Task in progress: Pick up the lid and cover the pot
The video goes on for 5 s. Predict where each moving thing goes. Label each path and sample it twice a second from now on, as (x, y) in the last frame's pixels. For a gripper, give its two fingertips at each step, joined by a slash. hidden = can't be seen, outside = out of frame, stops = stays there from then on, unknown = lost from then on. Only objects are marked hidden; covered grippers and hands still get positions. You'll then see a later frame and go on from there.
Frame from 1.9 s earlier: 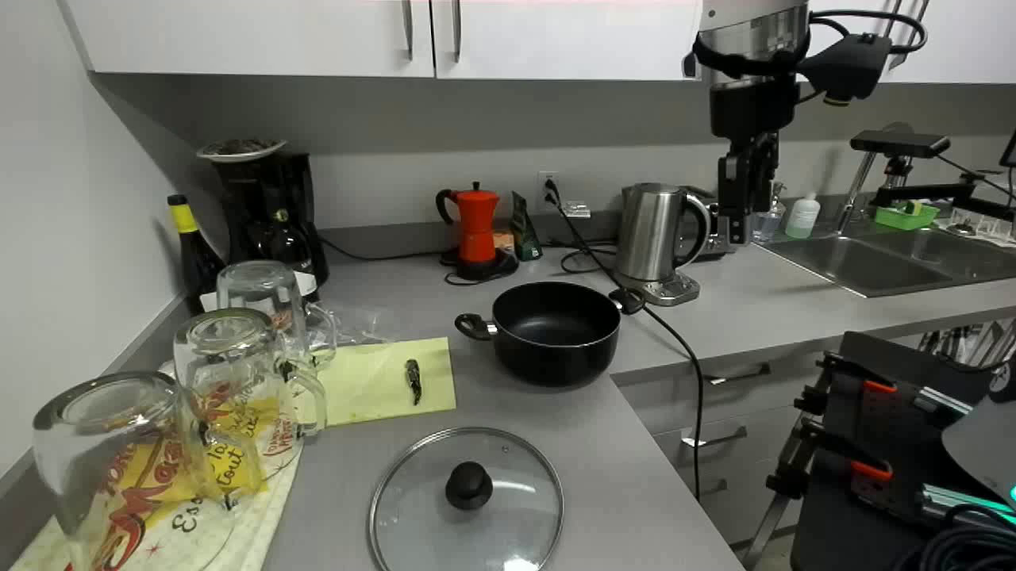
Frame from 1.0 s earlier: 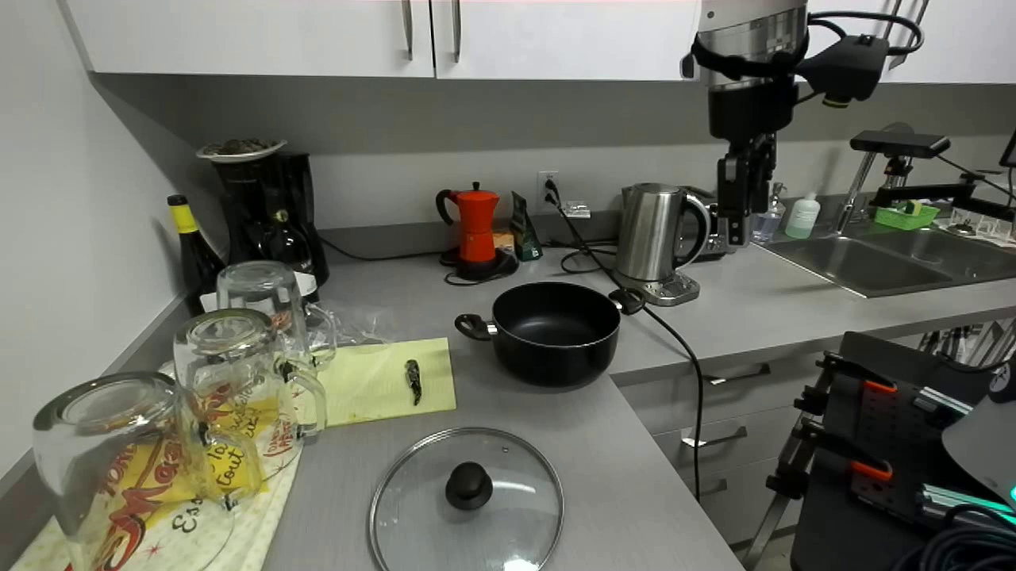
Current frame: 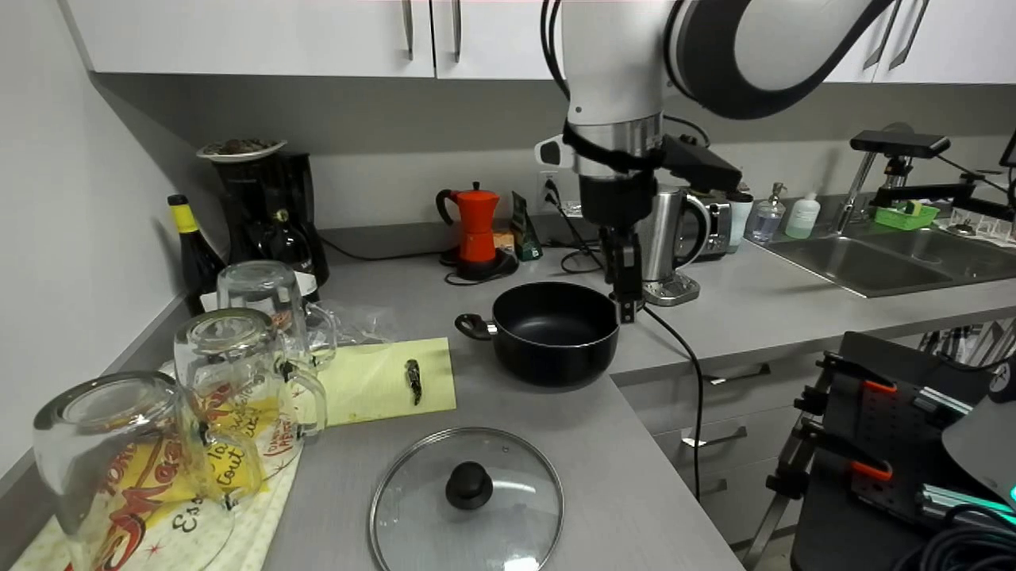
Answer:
glass lid with black knob: (465, 504) (465, 504) (465, 504) (465, 504) (465, 504) (465, 504) (462, 504) (452, 503) (437, 491) (423, 450) (439, 356)
gripper: (612, 282)/(623, 320) (550, 336)/(574, 378) (506, 393)/(544, 434) (477, 425)/(523, 460) (455, 442)/(504, 474) (451, 464)/(501, 494) (446, 473)/(482, 495) (434, 472)/(460, 489) (425, 471)/(452, 488) (409, 412)/(435, 433) (426, 316)/(442, 337)

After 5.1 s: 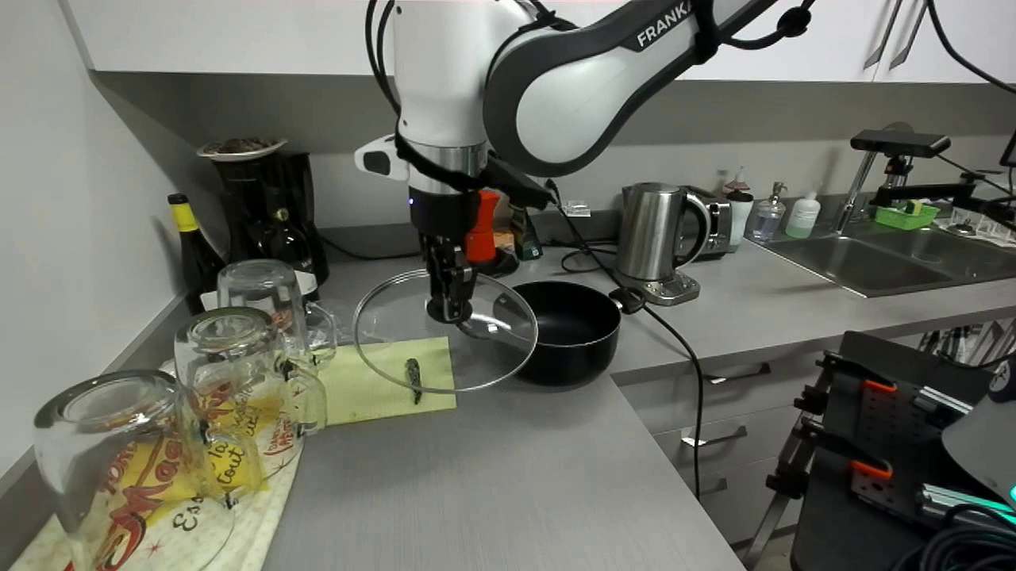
glass lid with black knob: (446, 330) (488, 291) (520, 284) (539, 292) (542, 302) (545, 303) (547, 301) (550, 300) (553, 304) stops
gripper: (438, 296)/(450, 316) (484, 259)/(487, 275) (521, 254)/(519, 266) (538, 267)/(535, 279) (541, 277)/(536, 288) (547, 280)/(541, 290) (551, 278)/(544, 288) (549, 277)/(543, 288) (554, 280)/(548, 291) stops

